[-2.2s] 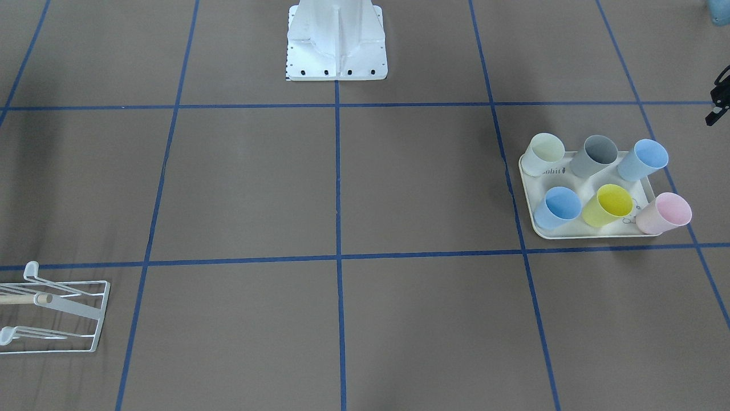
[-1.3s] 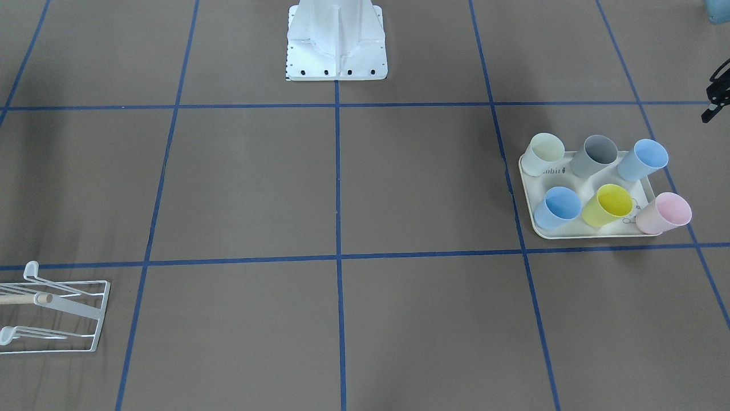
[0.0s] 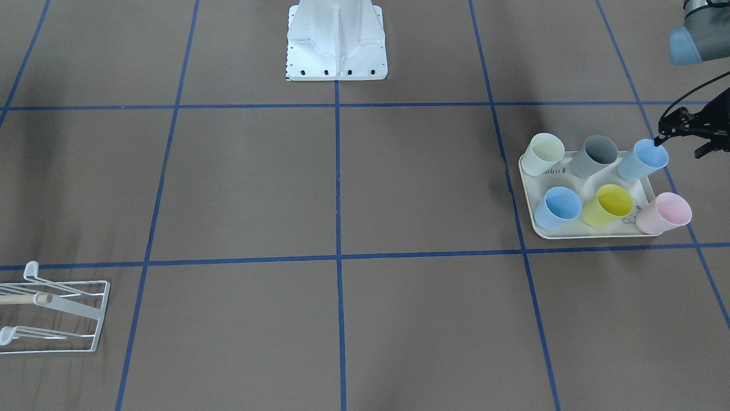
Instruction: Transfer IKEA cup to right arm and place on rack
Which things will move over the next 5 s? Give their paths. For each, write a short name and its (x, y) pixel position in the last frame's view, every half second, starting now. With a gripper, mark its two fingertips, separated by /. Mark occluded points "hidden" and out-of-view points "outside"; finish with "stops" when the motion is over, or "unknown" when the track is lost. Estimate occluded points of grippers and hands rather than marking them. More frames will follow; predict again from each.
light blue cup: (642, 160) (645, 153) (648, 147) (645, 142) (606, 142) (567, 142) (521, 141) (457, 133) (393, 126) (343, 119) (316, 115)
robot's left gripper: (695, 155)/(657, 144) (682, 159)/(647, 148) (664, 164)/(651, 160) (678, 144)/(677, 143) (715, 136)/(714, 136) (656, 138)/(655, 138) (518, 149)/(517, 148) (413, 139)/(413, 139) (383, 130)/(383, 129) (348, 131)/(348, 131) (317, 124)/(317, 123)
robot's right gripper: outside outside outside outside outside (75, 160)/(40, 169) (195, 158)/(169, 164) (207, 138)/(201, 143) (228, 115)/(228, 124) (258, 102)/(259, 111) (265, 104)/(270, 112)

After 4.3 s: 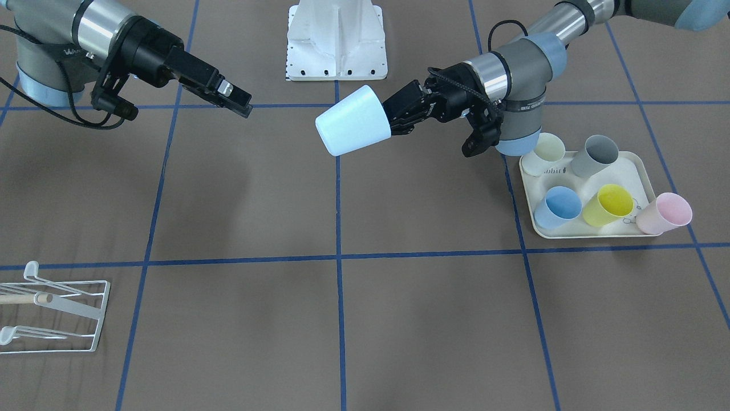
light blue cup: (354, 121) (326, 116) (304, 111) (294, 104) (287, 99) (281, 98) (272, 99) (196, 150) (125, 183) (62, 207) (15, 228)
robot's left gripper: (358, 131)/(358, 130) (327, 126)/(327, 125) (311, 122)/(311, 121) (302, 115)/(302, 114) (292, 109)/(291, 108) (291, 110)/(291, 109) (298, 123)/(292, 103) (311, 137)/(303, 114) (314, 147)/(306, 125) (316, 151)/(307, 130) (317, 154)/(308, 134)
robot's right gripper: (249, 104)/(249, 113) (263, 103)/(267, 111) (266, 105)/(273, 113) (265, 110)/(272, 117) (268, 110)/(275, 117) (275, 110)/(279, 116) (271, 107)/(277, 113) (186, 158)/(190, 167) (64, 204)/(48, 215) outside (7, 224)/outside

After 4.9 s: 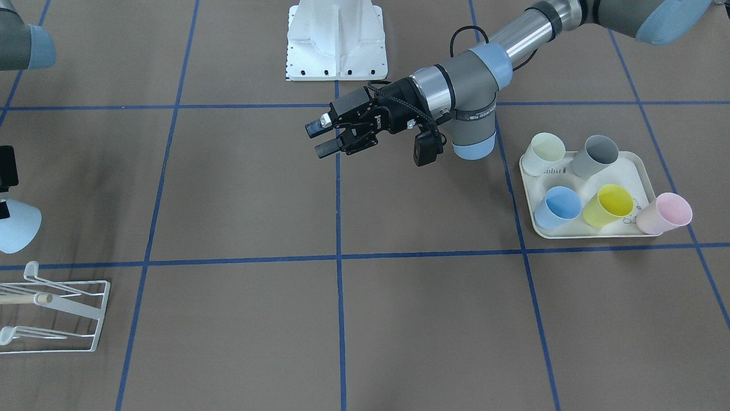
light blue cup: (14, 226) (19, 236) (25, 245) (24, 250) (23, 255) (23, 259) (27, 260) (32, 262) (39, 267) (46, 272) (46, 272)
robot's left gripper: (316, 153)/(307, 133) (317, 155)/(308, 136) (317, 157)/(308, 137) (317, 157)/(307, 139) (315, 159)/(306, 140) (315, 160)/(306, 141) (315, 160)/(306, 141) (316, 160)/(306, 141) (328, 168)/(318, 147) (427, 207)/(414, 186) (594, 255)/(569, 233)
robot's right gripper: (2, 220)/outside (14, 234)/outside (23, 241)/outside (23, 240)/outside (14, 242)/outside (20, 255)/outside (21, 259)/outside (31, 259)/outside (43, 253)/outside (70, 230)/(28, 242) (88, 209)/(55, 221)

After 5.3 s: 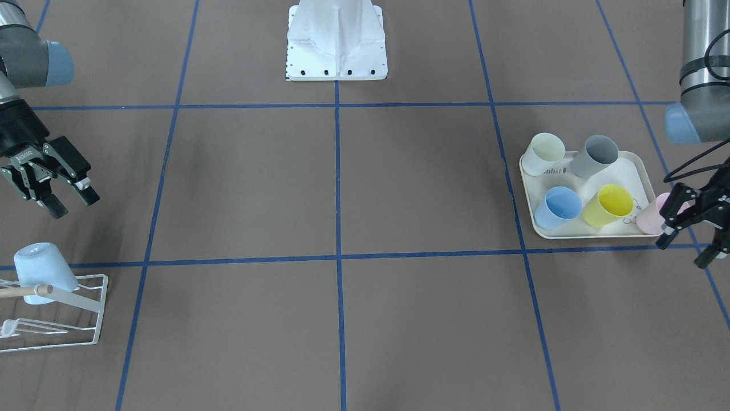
pink cup: (664, 213) (664, 213) (664, 213) (665, 213) (676, 213) (687, 213) (697, 211) (687, 203) (571, 169) (455, 136) (360, 107)
robot's left gripper: (692, 266)/(656, 248) (728, 249)/(691, 239) (716, 230)/(686, 223) (702, 215)/(675, 208) (689, 214)/(667, 208) (684, 213)/(682, 213) (725, 212)/(723, 212) (718, 203)/(716, 203) (568, 176)/(567, 176) (431, 138)/(430, 138) (375, 114)/(374, 113)
robot's right gripper: (96, 203)/(65, 216) (106, 197)/(77, 210) (117, 186)/(91, 199) (119, 184)/(94, 197) (120, 184)/(94, 197) (120, 184)/(95, 197) (123, 183)/(98, 197) (135, 180)/(110, 196) (148, 175)/(130, 189) (153, 151)/(153, 163) (199, 115)/(211, 124)

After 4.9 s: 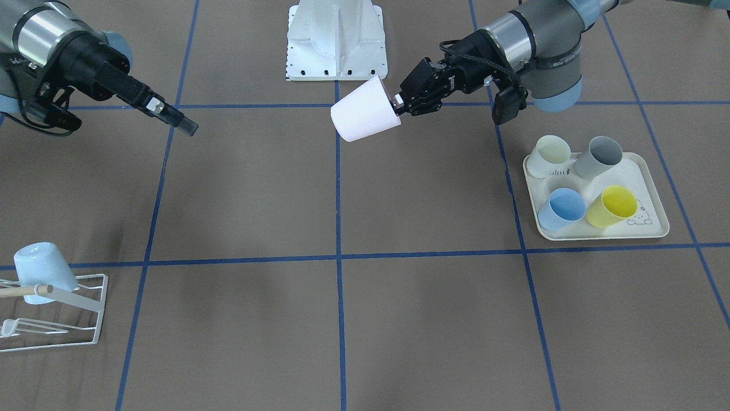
pink cup: (366, 110) (338, 98) (314, 88) (305, 85) (295, 82) (281, 83) (260, 91) (227, 104) (86, 157) (53, 186) (26, 214)
robot's left gripper: (381, 117)/(380, 116) (353, 106)/(352, 105) (325, 96)/(325, 95) (311, 92)/(310, 92) (307, 91)/(307, 90) (306, 89)/(305, 88) (311, 95)/(305, 80) (330, 113)/(321, 90) (351, 156)/(333, 135) (361, 174)/(337, 155) (363, 175)/(338, 156)
robot's right gripper: (184, 122)/(196, 131) (246, 95)/(256, 106) (265, 88)/(274, 100) (271, 87)/(280, 99) (273, 87)/(282, 98) (276, 90)/(284, 99) (272, 91)/(279, 100) (212, 112)/(217, 127) (74, 153)/(63, 171) outside outside

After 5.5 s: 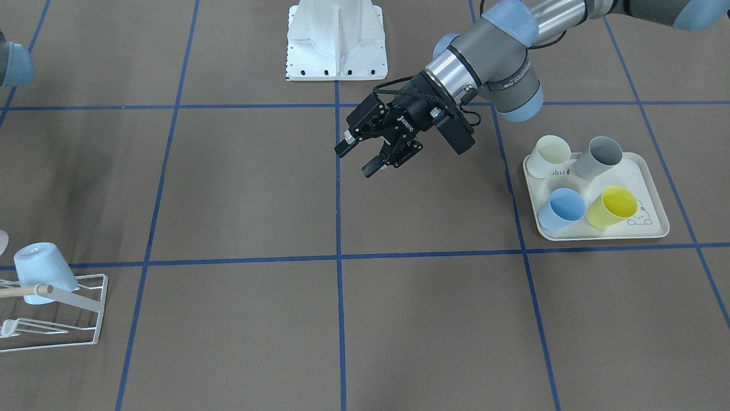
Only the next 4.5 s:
pink cup: (0, 240) (0, 250) (1, 259) (3, 266) (5, 273) (8, 278) stops
robot's left gripper: (363, 174)/(338, 155) (363, 173)/(339, 154) (363, 173)/(339, 153) (363, 172)/(339, 153) (363, 173)/(339, 153) (389, 184)/(362, 165) (525, 192)/(490, 177) (614, 180)/(579, 168) (647, 176)/(614, 166) (653, 178)/(621, 169)
robot's right gripper: outside outside outside outside outside (1, 264)/outside (9, 215)/outside (29, 191)/outside (37, 186)/(7, 203) (38, 185)/(9, 202)

